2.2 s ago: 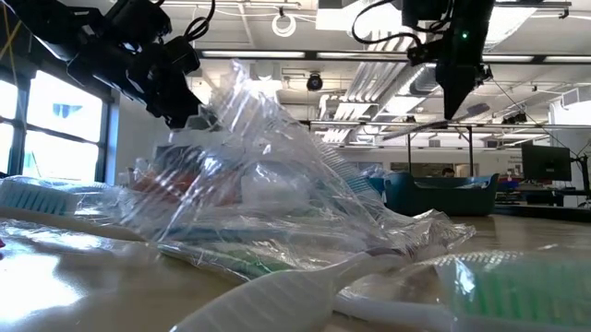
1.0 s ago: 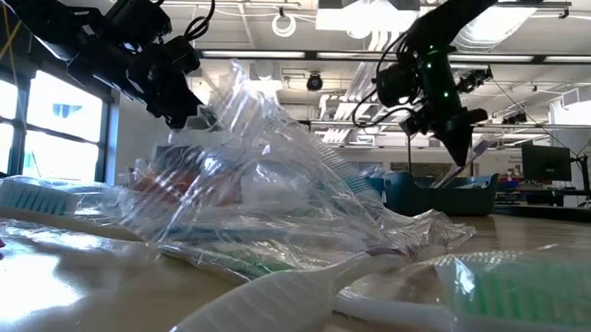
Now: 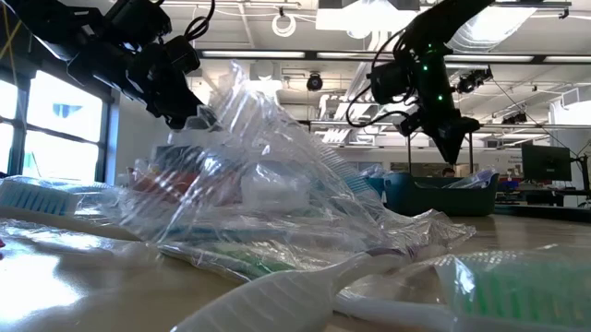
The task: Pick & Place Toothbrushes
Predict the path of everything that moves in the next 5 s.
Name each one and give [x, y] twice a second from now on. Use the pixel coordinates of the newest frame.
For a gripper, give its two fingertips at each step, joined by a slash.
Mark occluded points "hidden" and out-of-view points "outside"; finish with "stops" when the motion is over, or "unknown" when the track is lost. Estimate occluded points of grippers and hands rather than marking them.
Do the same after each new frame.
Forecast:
robot's left gripper: [220, 128]/[217, 121] [220, 128]/[217, 121] [220, 128]/[217, 121] [220, 128]/[217, 121] [219, 128]/[217, 121] [219, 127]/[216, 119] [216, 128]/[212, 119] [214, 129]/[211, 121] [214, 130]/[210, 122] [210, 134]/[207, 126] [210, 135]/[206, 127]
robot's right gripper: [456, 163]/[453, 160] [439, 155]/[438, 155] [414, 162]/[414, 162] [373, 157]/[373, 157] [366, 176]/[366, 176] [339, 162]/[339, 162] [321, 145]/[321, 145] [296, 90]/[296, 90] [267, 92]/[267, 92] [263, 138]/[264, 138] [262, 152]/[280, 158]

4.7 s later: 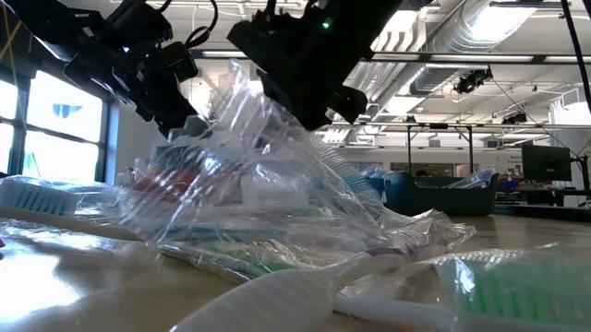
green wrapped toothbrush: hidden hidden hidden hidden hidden hidden [321, 197] [353, 152] [400, 100] [435, 103] [397, 137]
robot's right gripper: [262, 146]/[268, 148] [262, 169]/[279, 173] [262, 195]/[279, 197] [265, 223]/[282, 223] [278, 226]/[293, 225] [299, 231]/[302, 230] [316, 207]/[317, 207] [347, 153]/[348, 153] [406, 102]/[407, 102] [442, 107]/[443, 107] [403, 139]/[404, 139]

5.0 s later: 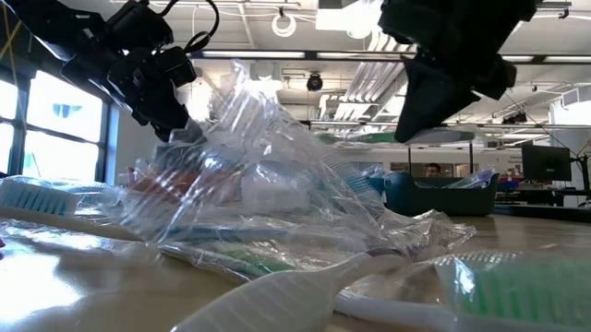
green wrapped toothbrush: [397, 137] [371, 139] [366, 146] [366, 148] [348, 146] [334, 144] [333, 144] [331, 145] [327, 143] [317, 138] [302, 130]
robot's right gripper: [403, 139]/[404, 139] [374, 141]/[375, 141] [366, 147]/[367, 147] [367, 150]/[368, 150] [351, 147]/[352, 148] [337, 145]/[338, 145] [334, 148]/[335, 149] [332, 148]/[333, 148] [330, 147]/[331, 147] [327, 145]/[328, 145] [304, 133]/[305, 133]

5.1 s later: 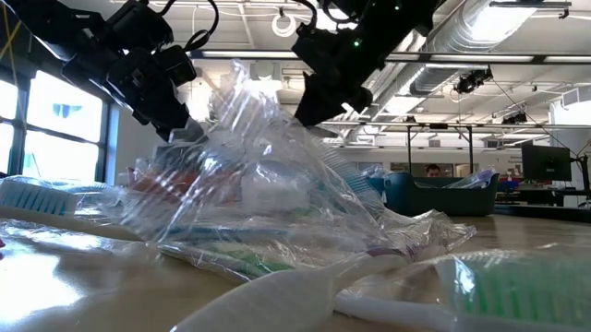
robot's right gripper: [296, 128]/[297, 128] [270, 117]/[271, 117] [263, 124]/[264, 125] [274, 150]/[275, 151] [281, 157]/[282, 157] [278, 159]/[280, 159] [280, 160]/[281, 161] [282, 162]/[283, 163] [283, 166]/[288, 168] [276, 153]/[287, 158] [274, 134]/[282, 139]

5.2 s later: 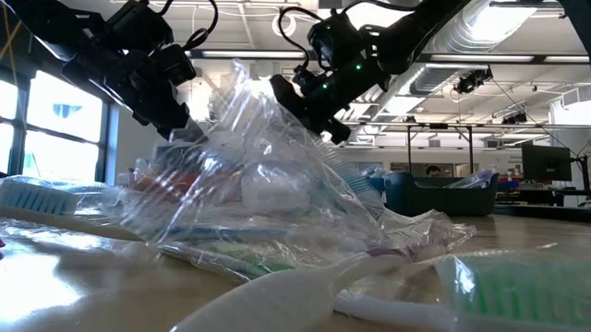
robot's right gripper: [273, 135]/[280, 140] [272, 136]/[280, 141] [264, 132]/[272, 138] [252, 124]/[260, 130] stops

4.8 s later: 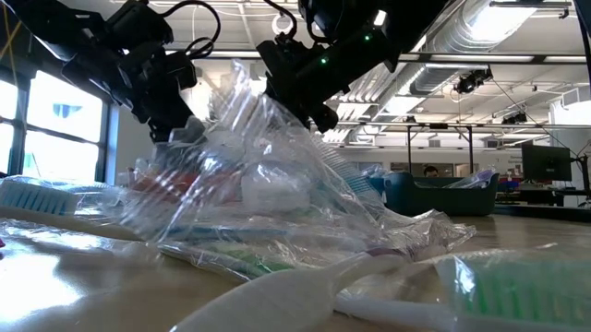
robot's left gripper: [204, 142]/[203, 132] [213, 131]/[212, 121] [211, 134]/[209, 125] [216, 127]/[214, 118] [217, 131]/[216, 123] [212, 138]/[211, 131] [212, 138]/[211, 131] [217, 126]/[215, 117] [233, 106]/[226, 103] [267, 131]/[261, 130] [268, 131]/[264, 129]
robot's right gripper: [249, 122]/[256, 128] [251, 126]/[259, 131] [287, 100]/[292, 106] [279, 79]/[285, 85] [278, 59]/[284, 66] [338, 32]/[340, 41] [391, 51]/[392, 58] [394, 71]/[395, 77] stops

